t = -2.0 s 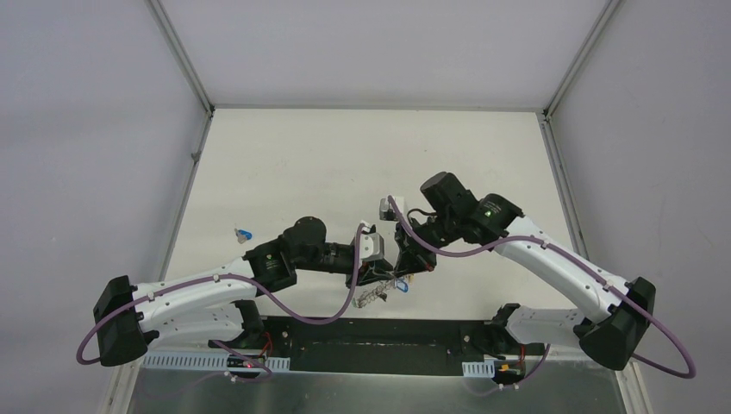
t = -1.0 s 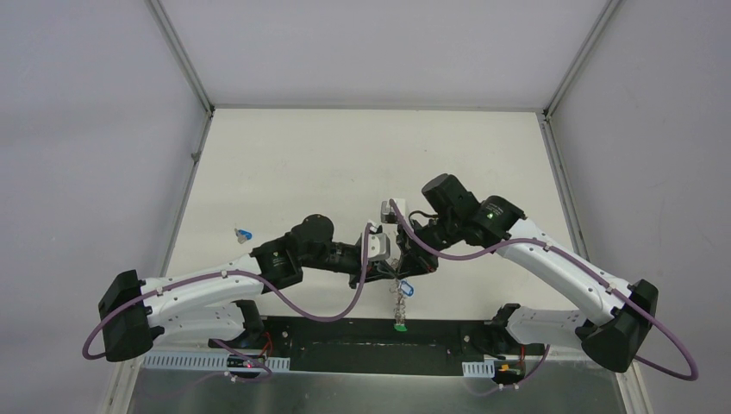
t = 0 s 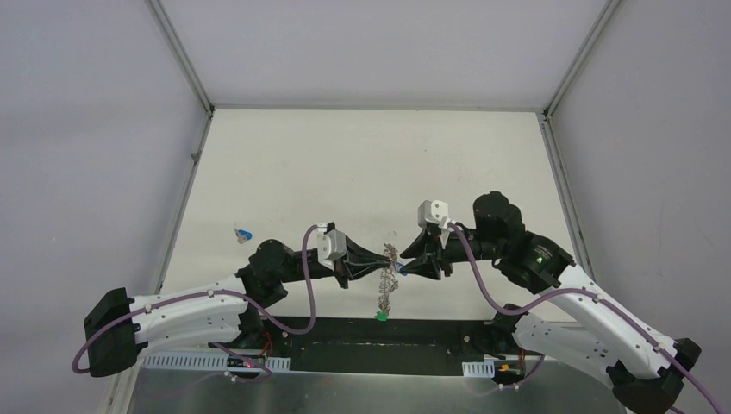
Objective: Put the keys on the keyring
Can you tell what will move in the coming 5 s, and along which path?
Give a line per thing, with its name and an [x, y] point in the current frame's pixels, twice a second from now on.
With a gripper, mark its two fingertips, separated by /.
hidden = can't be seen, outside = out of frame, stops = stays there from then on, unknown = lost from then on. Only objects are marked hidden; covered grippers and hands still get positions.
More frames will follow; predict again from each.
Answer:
metal keyring disc with tagged keys: [387, 279] [384, 279] [382, 279] [384, 275] [386, 270] [397, 261] [384, 264] [385, 266] [379, 272] stops
robot's left gripper: [390, 260]/[390, 260] [390, 260]/[390, 260] [390, 260]/[390, 260] [387, 260]/[387, 260] [380, 255]/[380, 255] [402, 243]/[402, 243] [380, 245]/[380, 245] [386, 248]/[386, 248] [391, 235]/[399, 246] [358, 218]/[387, 237] [322, 246]/[352, 250]
robot's right gripper: [400, 268]/[400, 257] [398, 261]/[398, 260] [395, 262]/[395, 262] [396, 271]/[400, 241] [400, 276]/[408, 240] [403, 270]/[417, 238] [401, 265]/[418, 236] [402, 266]/[418, 237] [410, 258]/[432, 234] [415, 253]/[443, 241] [416, 254]/[447, 249]

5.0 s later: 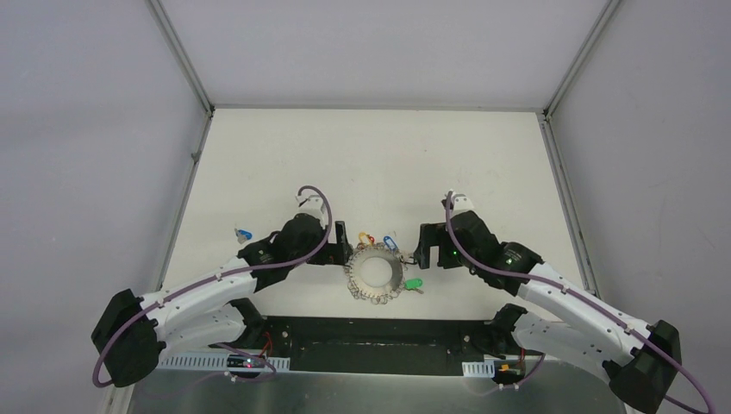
metal keyring disc with tagged keys: [375, 273] [375, 273] [373, 271] [371, 268] [369, 266] [369, 266] [367, 263] [368, 262] stops
robot's left gripper: [322, 246]/[352, 250] [323, 269]/[352, 266] [330, 274]/[356, 270] [332, 276]/[355, 271] [330, 280]/[349, 274] [332, 282]/[349, 277] stops
robot's right gripper: [416, 254]/[447, 249] [408, 259]/[438, 256] [385, 274]/[411, 274] [369, 254]/[392, 255] [388, 261]/[407, 261] [396, 276]/[402, 277] [395, 272]/[396, 273] [394, 268]/[402, 270] [392, 271]/[396, 273] [393, 272]/[393, 272] [393, 262]/[393, 262]

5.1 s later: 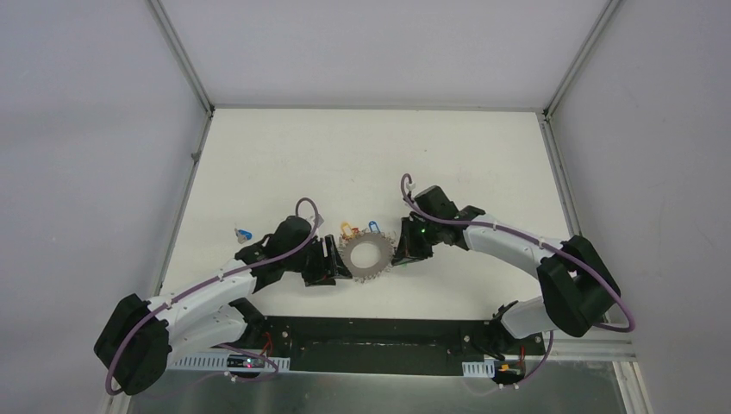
metal keyring disc with tagged keys: [365, 256] [371, 257] [373, 260] [371, 263] [368, 267] [362, 272] stops
robot's left gripper: [337, 280]/[352, 274] [336, 273]/[350, 268] [336, 273]/[349, 269] [333, 275]/[348, 271] [331, 274]/[345, 270] [328, 277]/[343, 273] [322, 282]/[335, 277] [321, 276]/[332, 271] [324, 264]/[330, 258] [329, 265]/[333, 259] [334, 258]/[337, 252]
robot's right gripper: [394, 262]/[394, 262] [401, 259]/[401, 259] [398, 262]/[408, 259] [394, 262]/[410, 260] [391, 282]/[393, 282] [379, 276]/[395, 276] [389, 266]/[401, 267] [382, 269]/[396, 267] [359, 260]/[368, 256] [351, 260]/[358, 256] [350, 258]/[356, 255]

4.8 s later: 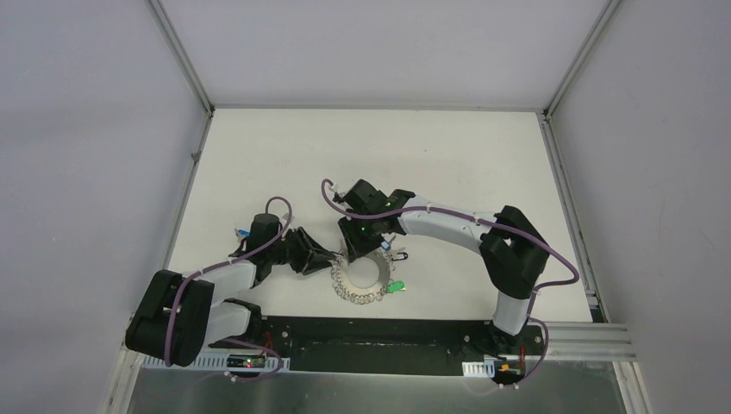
robot's left gripper: [332, 260]/[335, 254] [329, 258]/[333, 253] [300, 267]/[313, 258] [274, 267]/[292, 252] [273, 268]/[291, 252] [274, 269]/[291, 254] [287, 258]/[303, 247] [313, 232]/[324, 229] [333, 223]/[338, 229] [349, 225]/[355, 228] [353, 233]/[359, 235]
robot's right gripper: [351, 259]/[357, 256] [349, 258]/[356, 255] [333, 265]/[338, 261] [332, 265]/[336, 261] [333, 263]/[335, 262] [336, 262]/[336, 262] [339, 250]/[339, 250] [355, 232]/[355, 232] [358, 238]/[358, 238] stops

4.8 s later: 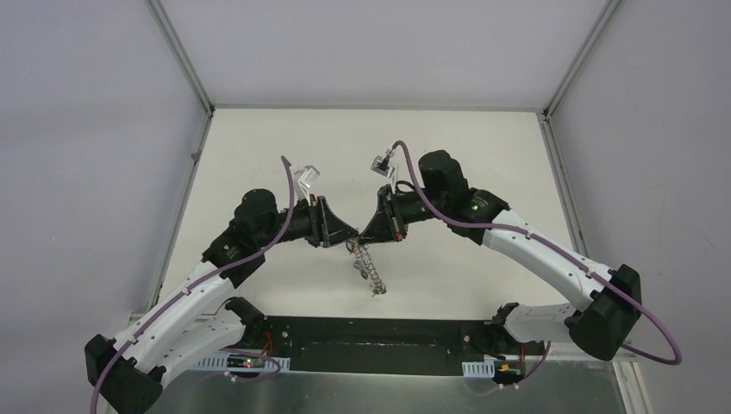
robot's left gripper: [353, 228]/[358, 231] [348, 236]/[355, 239] [341, 240]/[351, 247] [348, 240]/[356, 259] [370, 253]/[372, 278] [378, 254]/[380, 270] [376, 254]/[379, 270] [378, 257]/[380, 269] [376, 253]/[379, 263] [377, 255]/[380, 265] [364, 249]/[374, 264]
robot's right gripper: [359, 240]/[359, 240] [364, 236]/[364, 236] [369, 235]/[369, 235] [374, 241]/[374, 241] [378, 245]/[378, 245] stops

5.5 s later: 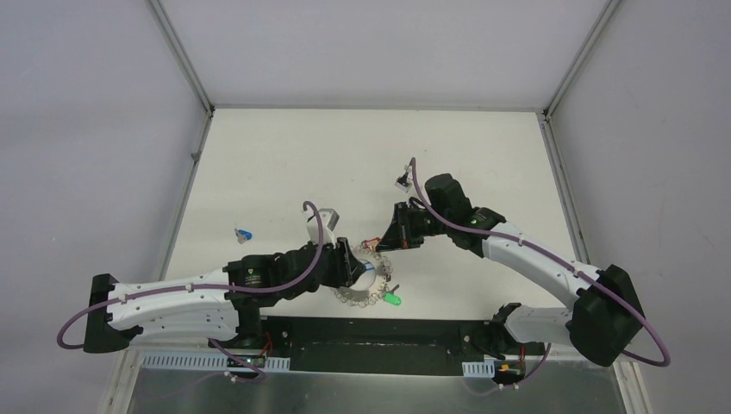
robot's left gripper: [354, 264]/[365, 266] [329, 267]/[346, 265] [312, 271]/[327, 265] [307, 264]/[321, 257] [308, 269]/[321, 261] [308, 281]/[320, 274] [312, 285]/[320, 280] [317, 278]/[320, 276] [323, 273]/[326, 271] stops
robot's right gripper: [377, 248]/[377, 248] [371, 257]/[378, 257] [340, 278]/[344, 277] [337, 277]/[341, 276] [334, 276]/[341, 274] [331, 274]/[337, 272] [330, 273]/[335, 271] [327, 272]/[331, 270] stops

